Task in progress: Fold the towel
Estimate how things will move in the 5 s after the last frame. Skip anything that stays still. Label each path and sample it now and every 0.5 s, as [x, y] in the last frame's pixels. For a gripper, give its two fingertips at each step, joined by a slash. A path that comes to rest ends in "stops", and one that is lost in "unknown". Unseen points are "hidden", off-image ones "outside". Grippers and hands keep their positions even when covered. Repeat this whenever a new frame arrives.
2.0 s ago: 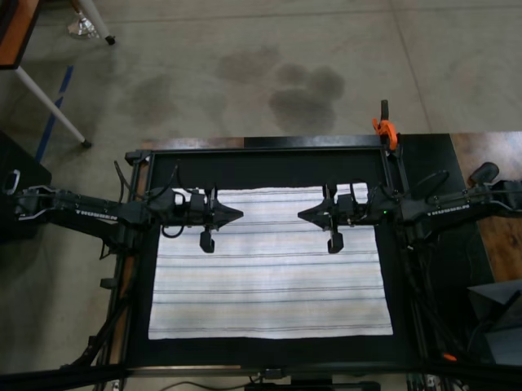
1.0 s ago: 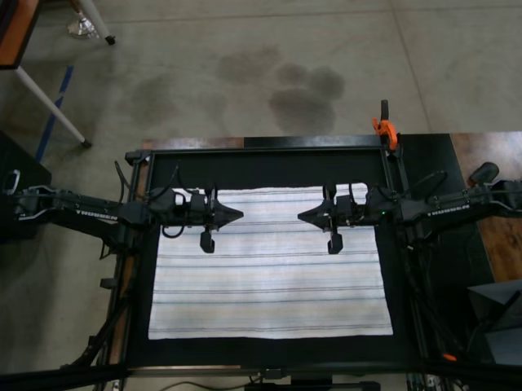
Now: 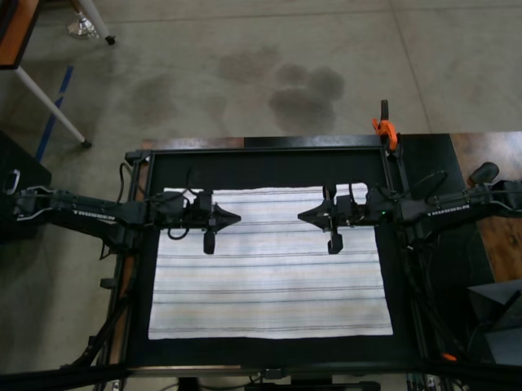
white striped towel: [268, 263] [268, 263] [268, 263] [268, 263] [268, 263] [268, 263] [268, 263] [268, 263] [269, 263] [275, 263] [285, 264]
left gripper: [241, 219]/[241, 217] [201, 200]/[199, 196] [172, 204]/[169, 188] [168, 206]/[162, 191] [169, 207]/[162, 193] [169, 207]/[162, 194] [169, 206]/[163, 195] [168, 202]/[164, 197] [168, 198]/[166, 196] [183, 192]/[180, 190] [208, 185]/[206, 183]

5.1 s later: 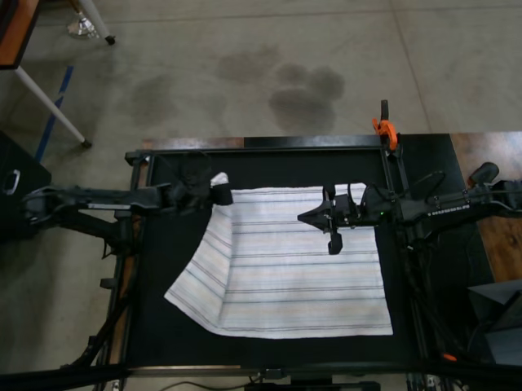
white striped towel: [287, 264] [296, 264] [303, 264] [307, 263] stops
left gripper: [214, 184]/[211, 182] [248, 187]/[246, 185] [279, 190]/[276, 188] [294, 194]/[291, 192] [299, 198]/[294, 189] [294, 199]/[288, 185] [277, 197]/[274, 182] [257, 199]/[255, 185] [240, 204]/[237, 191] stops
right gripper: [297, 218]/[297, 216] [299, 217]/[299, 215] [300, 216]/[300, 213] [301, 215]/[301, 213] [300, 216]/[300, 213] [300, 220]/[300, 217] [303, 230]/[303, 227] [300, 237]/[300, 233] [291, 242]/[292, 235] [276, 241]/[277, 229] [269, 242]/[268, 231]

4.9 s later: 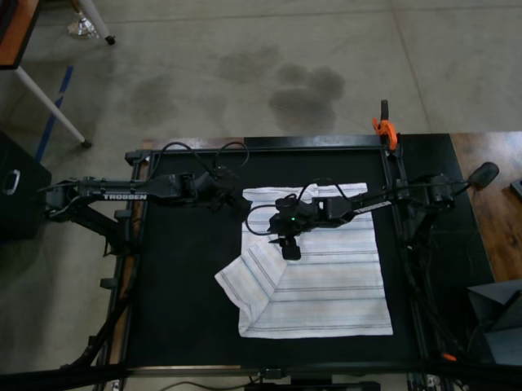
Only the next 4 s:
right gripper: [268, 242]/[268, 231] [270, 244]/[268, 233] [263, 244]/[263, 232] [266, 247]/[264, 235] [263, 244]/[262, 234] [265, 246]/[263, 235] [266, 247]/[264, 237] [267, 247]/[266, 239] [268, 244]/[268, 241]

